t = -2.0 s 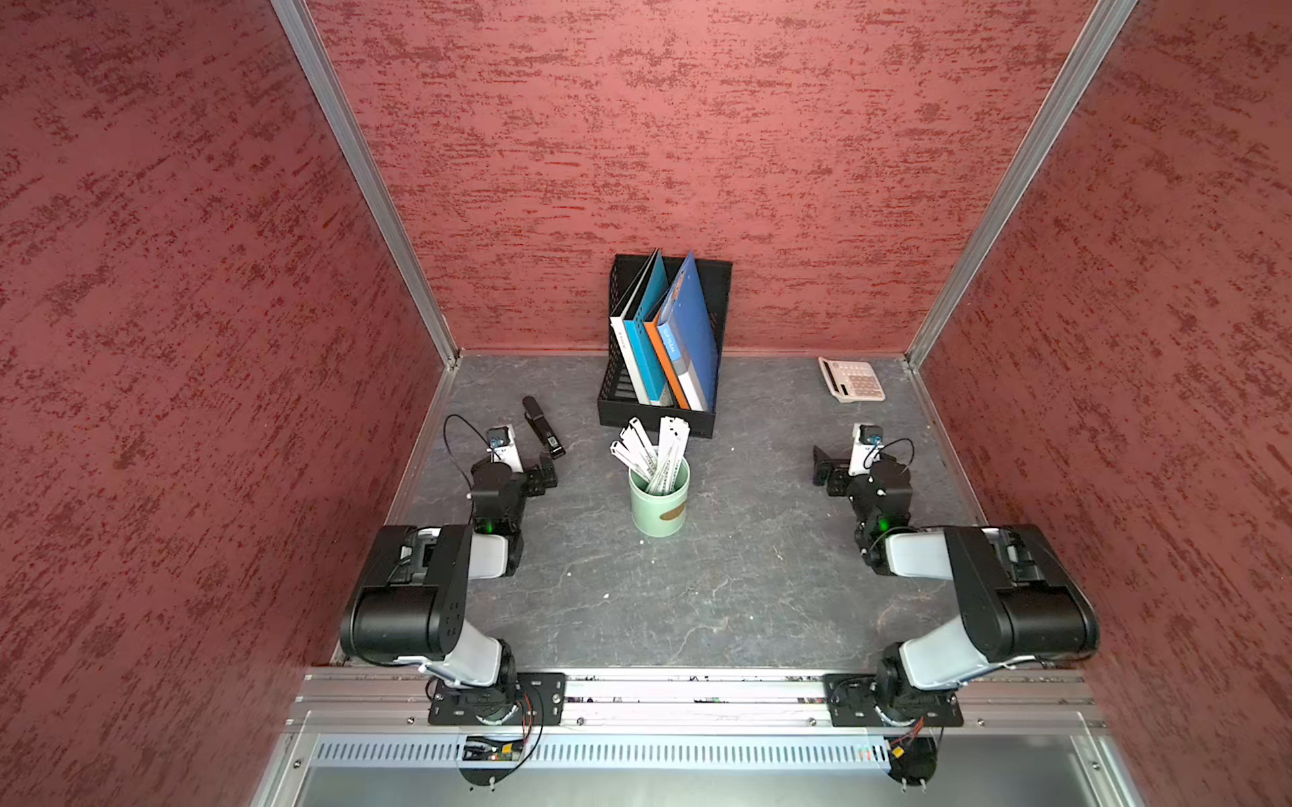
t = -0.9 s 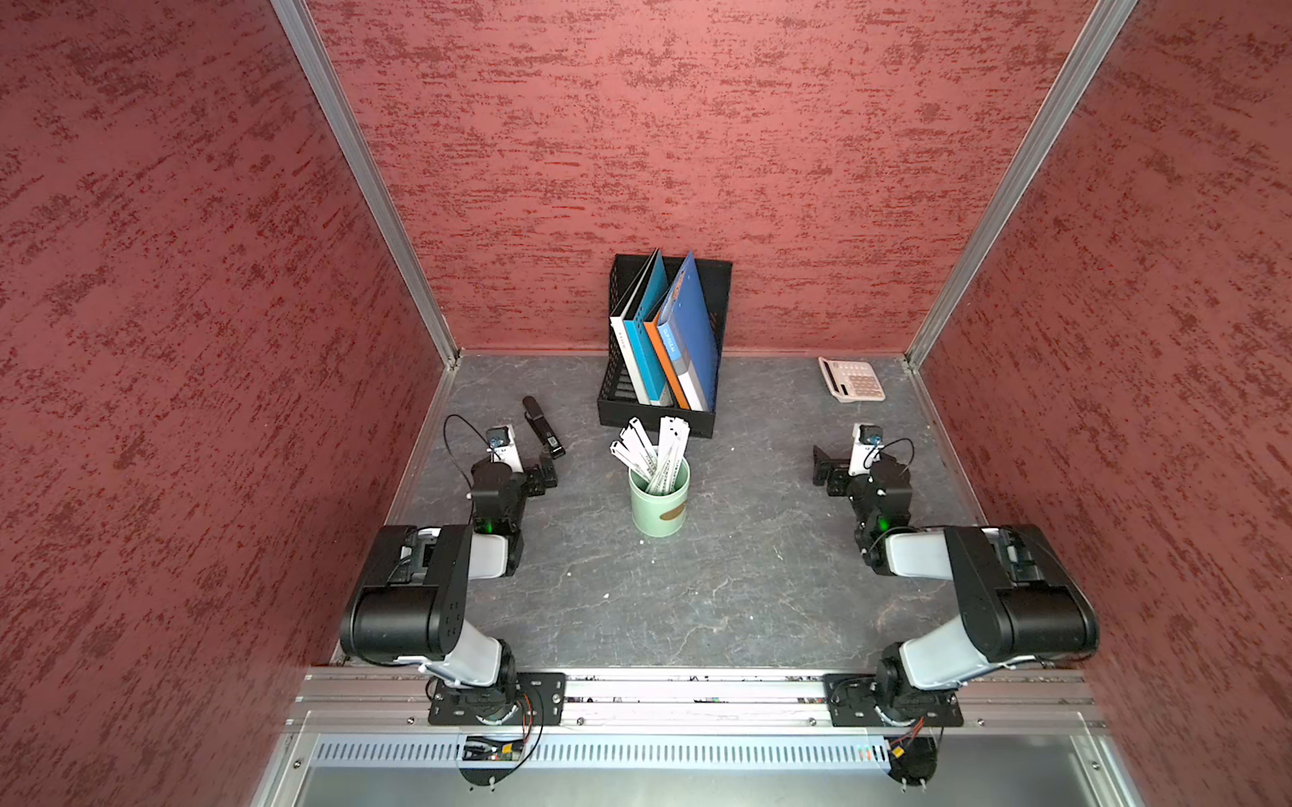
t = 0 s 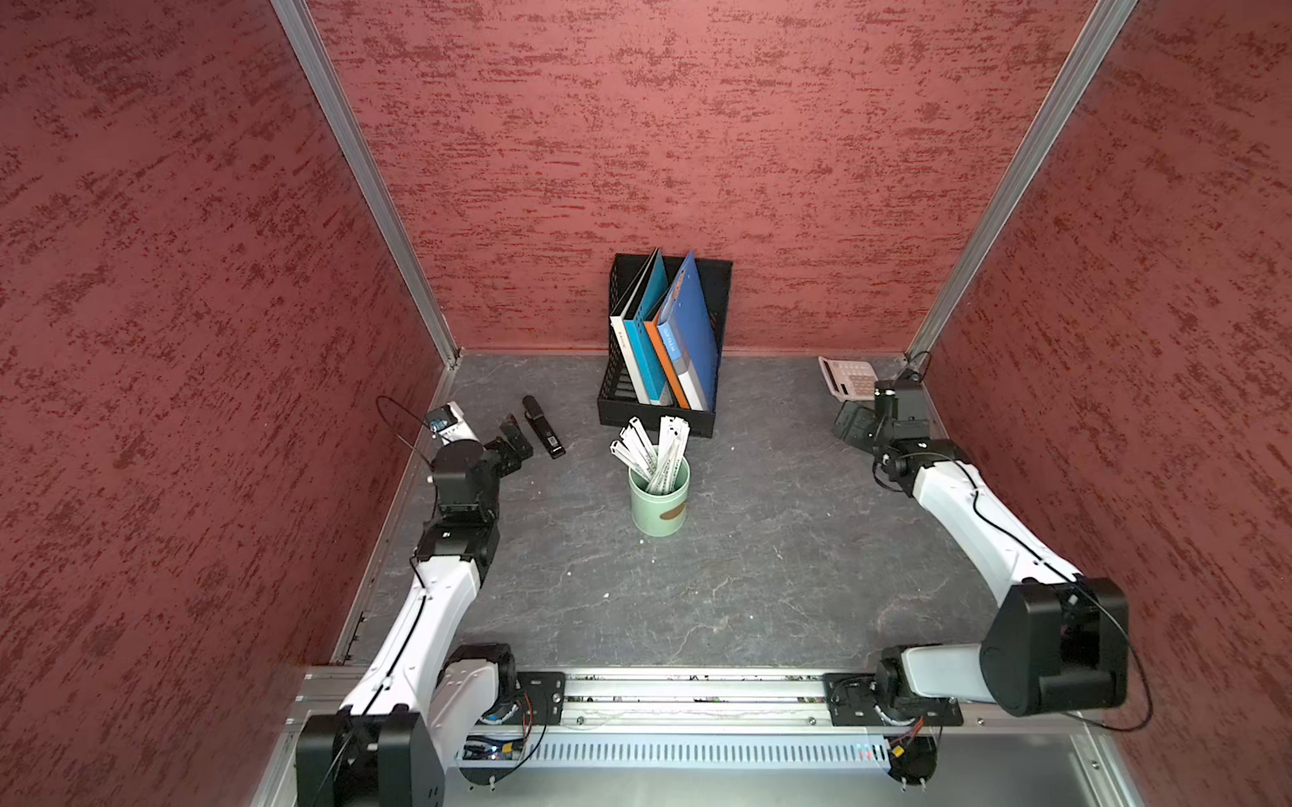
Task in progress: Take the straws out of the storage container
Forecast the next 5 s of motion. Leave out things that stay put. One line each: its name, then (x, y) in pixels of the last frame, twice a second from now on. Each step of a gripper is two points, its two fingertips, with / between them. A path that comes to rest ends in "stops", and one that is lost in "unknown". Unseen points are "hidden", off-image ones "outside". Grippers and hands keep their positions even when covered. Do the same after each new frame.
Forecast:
robot's left gripper: (463, 442)/(512, 419) (477, 476)/(524, 453) (473, 488)/(519, 462) stops
robot's right gripper: (839, 417)/(887, 437) (759, 469)/(805, 466) (672, 501)/(703, 490) (646, 487)/(665, 482) (654, 475)/(670, 471) (655, 477)/(670, 473) (655, 476)/(667, 473) (650, 470)/(662, 467) (654, 466)/(660, 465) (653, 460)/(654, 460) (649, 444)/(650, 444)

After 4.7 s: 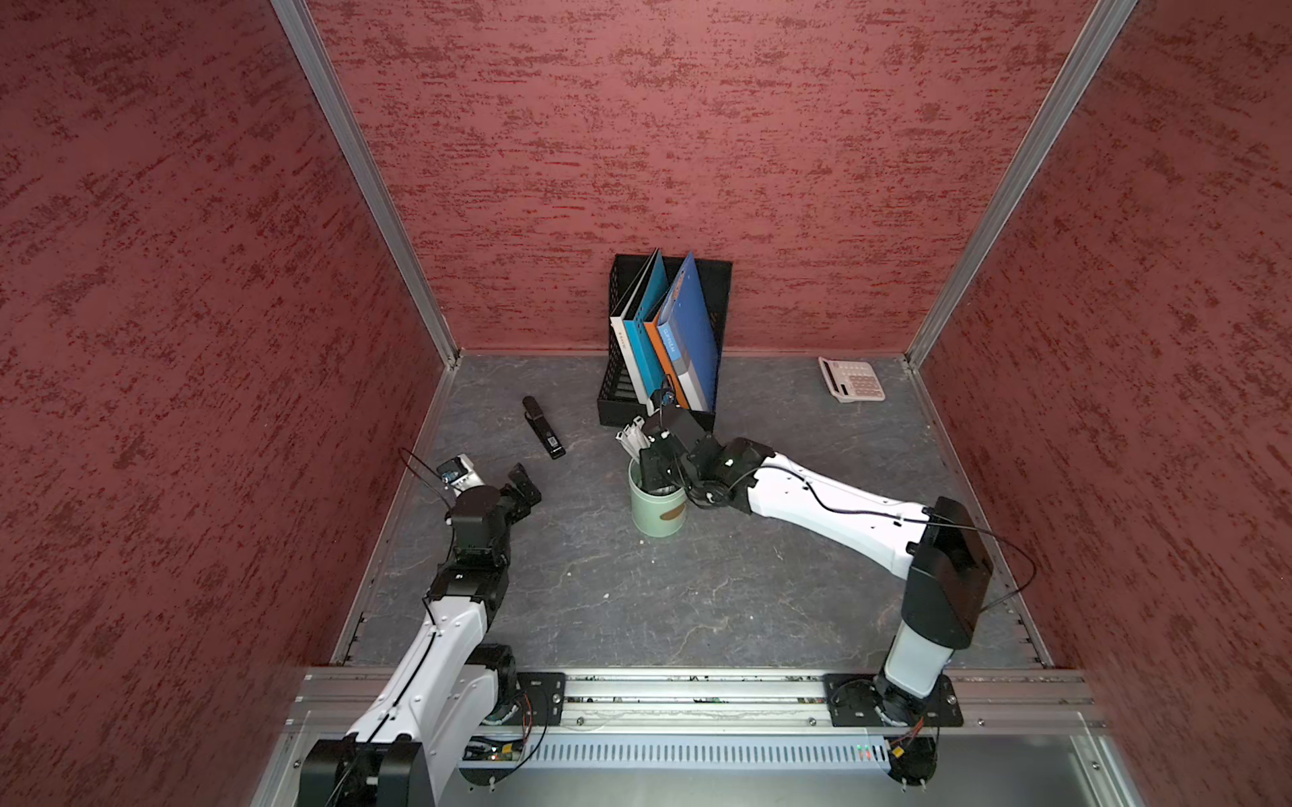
white paper-wrapped straw: hidden hidden (671, 478) (686, 484) (709, 508) (732, 531) (738, 537) (729, 533) stops
robot's right gripper: (651, 455)/(652, 454) (653, 442)/(654, 441) (666, 419)/(667, 418) (702, 437)/(703, 436) (755, 501)/(756, 501) (748, 498)/(749, 498) (740, 497)/(741, 497) (732, 498)/(734, 498) (728, 497)/(732, 497) (697, 459)/(706, 457) (674, 462)/(683, 460)

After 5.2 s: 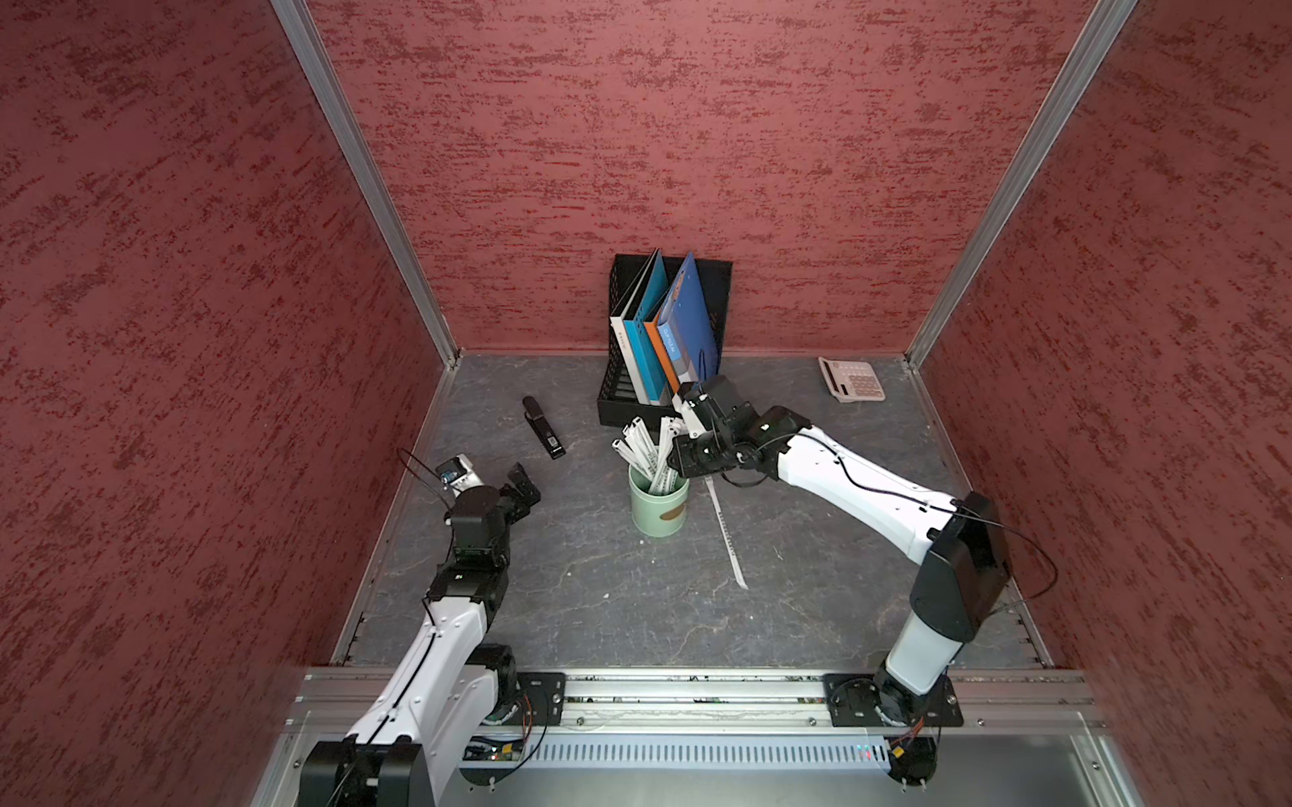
white paper-wrapped straw: (668, 472) (668, 472) (668, 472) (668, 472) (668, 472) (670, 467) (673, 452) (715, 473) (765, 504) (778, 519) (767, 523)
robot's right gripper: (670, 461)/(679, 460) (667, 453)/(670, 453) (667, 449)/(668, 449) (666, 450)/(667, 450) (666, 451)/(666, 451) (670, 430)/(670, 430) (687, 407)/(687, 407) (724, 410)/(724, 410) (774, 457)/(775, 457) (782, 484)/(783, 484) (757, 479)/(758, 479)

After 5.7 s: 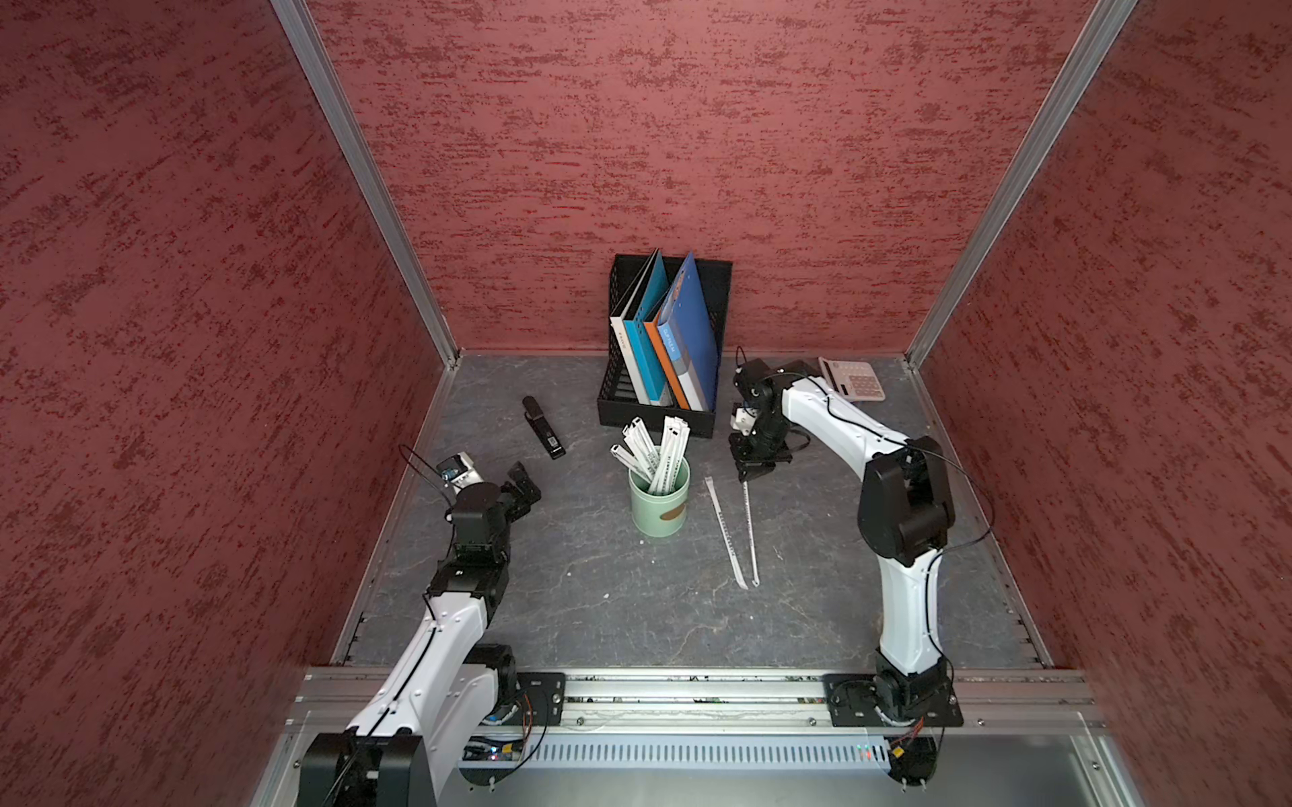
robot's right gripper: (744, 479)/(746, 479) (740, 482)/(744, 481) (734, 465)/(743, 465) (667, 468)/(678, 466) (653, 461)/(663, 460) (654, 461)/(664, 460) (656, 461)/(666, 460) (657, 464)/(668, 463) (653, 459)/(663, 458) stops

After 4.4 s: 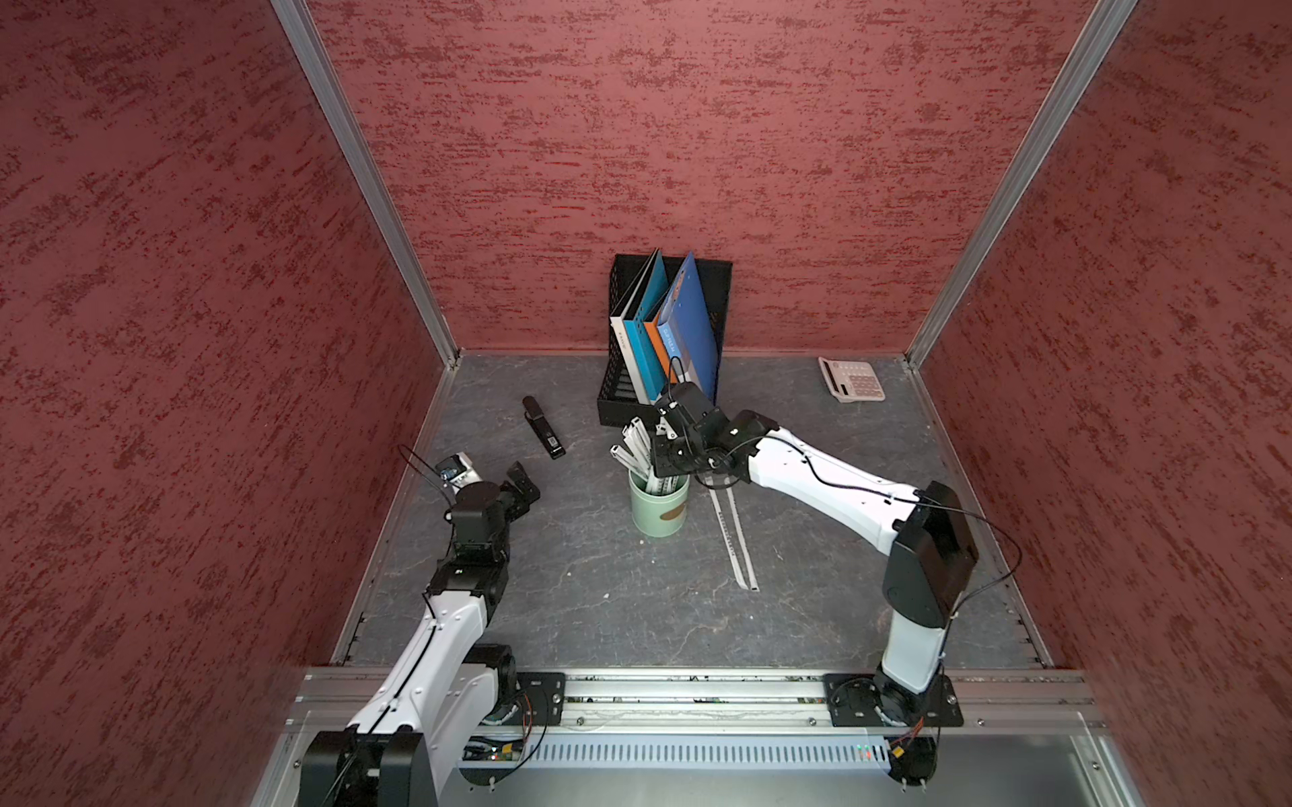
white paper-wrapped straw: (662, 470) (662, 470) (662, 470) (662, 470) (662, 470) (662, 470) (662, 470) (662, 470) (662, 470) (662, 464) (713, 457)
robot's right gripper: (655, 459)/(661, 458) (656, 457)/(658, 457) (658, 457)/(659, 457) (665, 450)/(669, 449) (667, 454)/(672, 453) (651, 465)/(661, 463) (650, 466)/(660, 464) (653, 462)/(655, 461) (656, 456)/(656, 456) (670, 435)/(671, 435) (726, 414)/(727, 414)

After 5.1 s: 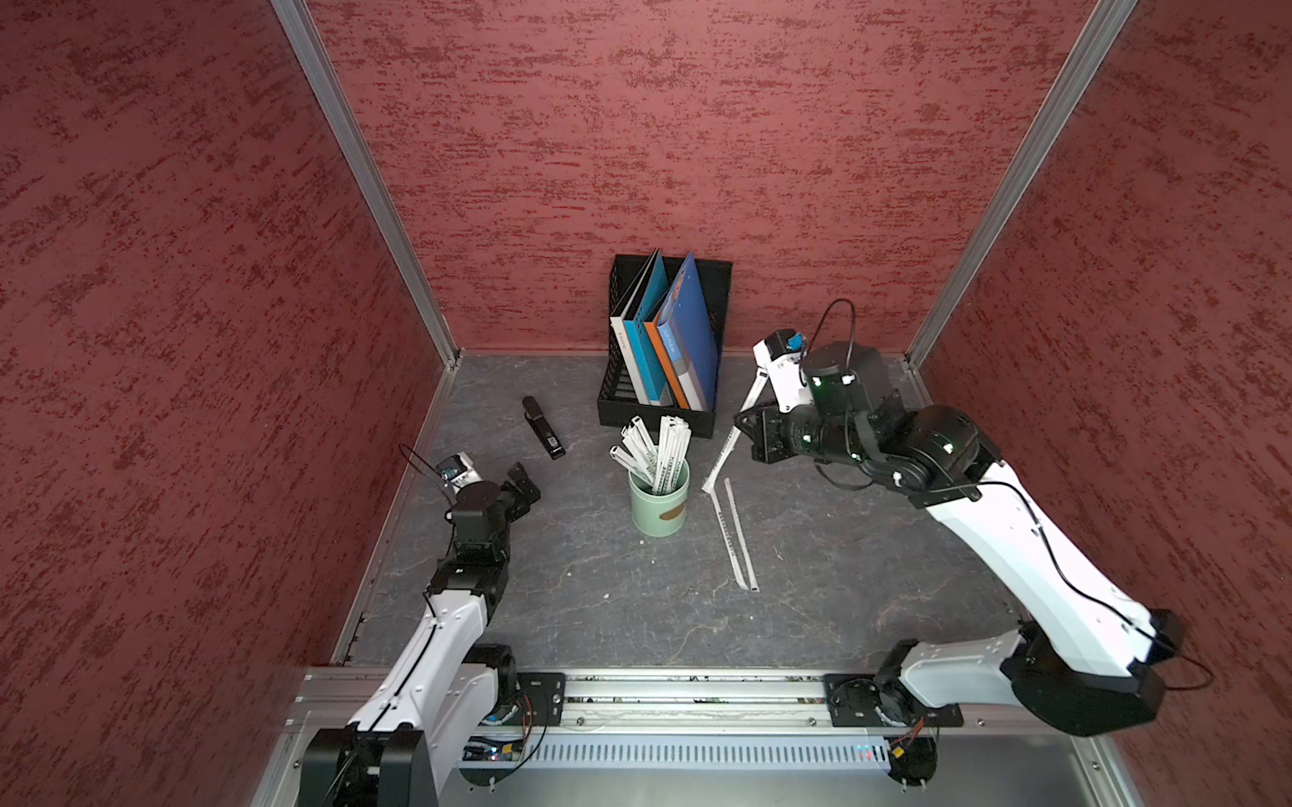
white paper-wrapped straw: (723, 456) (769, 512) (773, 541) (765, 544) (761, 541) stops
robot's right gripper: (738, 419)/(739, 418) (773, 477)/(773, 477) (766, 506)/(767, 505) (758, 510)/(759, 510) (755, 506)/(756, 506) (756, 508)/(756, 508) (754, 506)/(757, 506) (747, 482)/(757, 482) (695, 466)/(704, 464) (684, 458)/(691, 457) (681, 450)/(688, 449)

